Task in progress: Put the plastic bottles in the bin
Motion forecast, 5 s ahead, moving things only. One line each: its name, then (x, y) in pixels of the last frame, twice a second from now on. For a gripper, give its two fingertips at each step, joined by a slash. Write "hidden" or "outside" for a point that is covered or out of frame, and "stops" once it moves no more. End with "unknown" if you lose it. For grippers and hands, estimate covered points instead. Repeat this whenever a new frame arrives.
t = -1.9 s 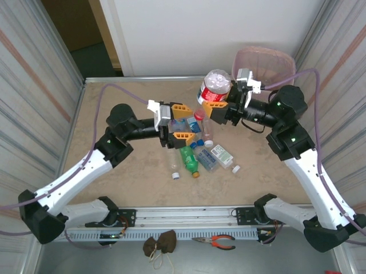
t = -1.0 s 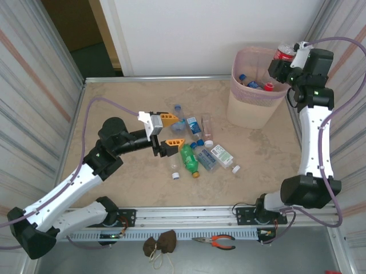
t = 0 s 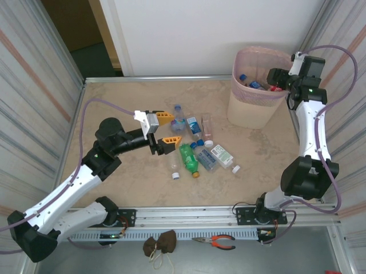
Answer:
clear unlabelled bottle with white cap: (174, 162) (174, 162) (174, 162) (174, 162) (174, 162) (174, 162) (174, 162) (173, 159) (174, 146) (183, 129) (190, 122)
robot's left gripper: (174, 119)/(181, 138) (174, 119)/(181, 138) (165, 117)/(177, 127) (155, 136)/(167, 136) (163, 160)/(176, 158) (168, 176)/(180, 174) (171, 179)/(179, 177) (172, 178)/(178, 177) (173, 168)/(178, 168) (179, 146)/(184, 148) (187, 144)/(190, 149)
robot's right gripper: (273, 74)/(290, 77) (281, 67)/(291, 69) (275, 72)/(284, 75) (264, 85)/(274, 88) (259, 93)/(269, 96) (256, 93)/(266, 96) (256, 93)/(266, 95) (256, 93)/(266, 95) (252, 91)/(262, 93) (230, 95)/(239, 93) (206, 112)/(213, 98)

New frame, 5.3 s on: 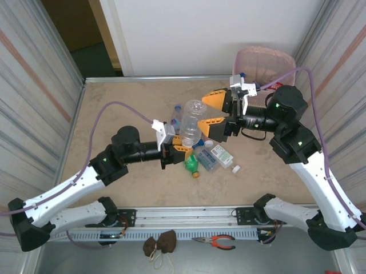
clear unlabelled bottle with white cap: (193, 124) (195, 124) (196, 123) (201, 116) (221, 95) (255, 64) (258, 61) (249, 74) (247, 81) stops
robot's left gripper: (190, 144)/(192, 150) (192, 145)/(194, 151) (195, 142)/(196, 148) (190, 136)/(194, 149) (183, 135)/(189, 150) (180, 135)/(187, 150) (181, 136)/(187, 150) (181, 138)/(186, 151) (181, 138)/(186, 151) (180, 138)/(186, 150) (178, 138)/(184, 150)
robot's right gripper: (200, 121)/(204, 100) (193, 121)/(196, 104) (192, 118)/(195, 105) (194, 114)/(197, 102) (230, 68)/(240, 63) (259, 46)/(271, 46) (257, 48)/(269, 49) (244, 66)/(254, 67) (240, 72)/(253, 74) (247, 59)/(258, 61) (243, 67)/(248, 68)

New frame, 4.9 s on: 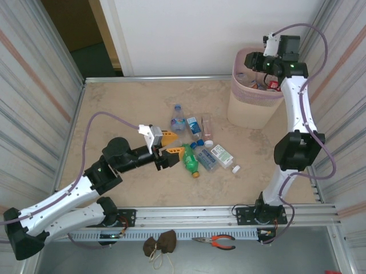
green bottle with yellow cap: (190, 159) (190, 159) (190, 159) (190, 159) (190, 159) (190, 159) (190, 159) (189, 159) (187, 155) (187, 142) (194, 124)
robot's left gripper: (178, 137)/(184, 149) (178, 138)/(185, 150) (178, 136)/(186, 146) (167, 137)/(177, 138) (174, 146)/(185, 145) (183, 166)/(195, 163) (188, 176)/(198, 173) (192, 178)/(199, 176) (192, 176)/(198, 174) (189, 166)/(195, 165) (194, 145)/(200, 147)
robot's right gripper: (246, 60)/(251, 61) (238, 79)/(243, 80) (241, 80)/(247, 82) (253, 72)/(261, 73) (259, 86)/(267, 88) (263, 91)/(272, 92) (257, 91)/(267, 92) (256, 93)/(267, 92) (256, 93)/(267, 92) (250, 96)/(260, 96) (234, 102)/(241, 99)

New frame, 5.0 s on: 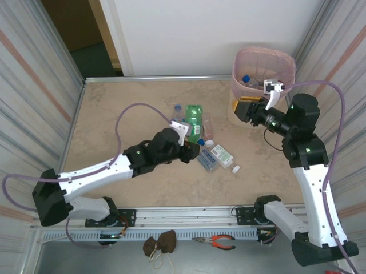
green bottle with yellow cap: (194, 124) (204, 125) (210, 125) (212, 123) (214, 119) (223, 101) (246, 70) (266, 51) (255, 57) (246, 65) (242, 70)
robot's left gripper: (194, 145)/(200, 147) (203, 144)/(206, 150) (206, 143)/(209, 149) (209, 140)/(212, 146) (207, 136)/(212, 148) (202, 131)/(210, 145) (197, 130)/(205, 144) (193, 128)/(201, 141) (190, 131)/(199, 144) (187, 130)/(196, 141) (184, 130)/(194, 141)
robot's right gripper: (234, 101)/(242, 99) (220, 108)/(228, 99) (212, 107)/(222, 98) (208, 113)/(215, 107) (209, 111)/(215, 106) (222, 83)/(231, 81) (252, 50)/(264, 52) (265, 39)/(278, 42) (253, 47)/(264, 50) (241, 57)/(252, 57) (238, 59)/(252, 59)

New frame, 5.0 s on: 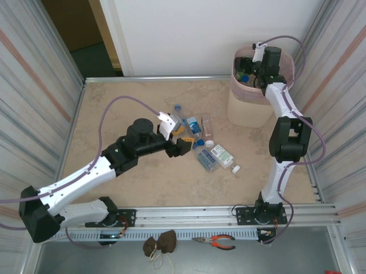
robot's left gripper: (185, 130)/(194, 141) (181, 130)/(191, 141) (181, 131)/(190, 142) (180, 130)/(190, 141) (178, 131)/(188, 141) (177, 132)/(187, 141) (175, 130)/(185, 138) (174, 131)/(185, 139) (173, 133)/(184, 140) (171, 135)/(182, 141) (169, 136)/(180, 142)
robot's right gripper: (238, 60)/(252, 59) (245, 46)/(254, 45) (244, 63)/(248, 63) (244, 66)/(247, 67) (246, 64)/(252, 65) (247, 71)/(255, 71) (235, 102)/(244, 100) (216, 129)/(225, 125) (206, 147)/(216, 142) (201, 154)/(212, 147) (197, 158)/(209, 150)

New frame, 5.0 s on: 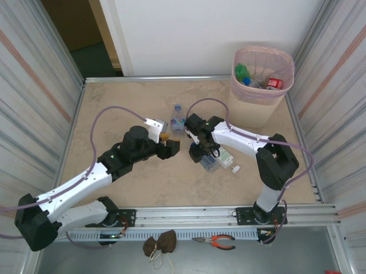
square bottle with blue label and cap: (205, 158) (204, 158) (203, 159) (202, 159) (199, 146) (221, 114) (252, 73) (273, 63) (276, 71) (273, 77) (271, 81)
robot's left gripper: (169, 136)/(180, 142) (167, 137)/(178, 142) (165, 138)/(176, 142) (164, 138)/(175, 143) (163, 137)/(174, 141) (162, 137)/(173, 142) (161, 137)/(172, 141) (159, 139)/(170, 142) (162, 142)/(173, 145) (165, 142)/(175, 145) (165, 142)/(175, 145)
robot's right gripper: (197, 158)/(209, 150) (200, 164)/(211, 156) (199, 163)/(209, 156) (199, 162)/(208, 157) (197, 152)/(206, 147) (210, 118)/(220, 115) (247, 80)/(259, 79) (269, 65)/(281, 66) (274, 76)/(285, 76) (269, 84)/(280, 84) (265, 84)/(281, 85)

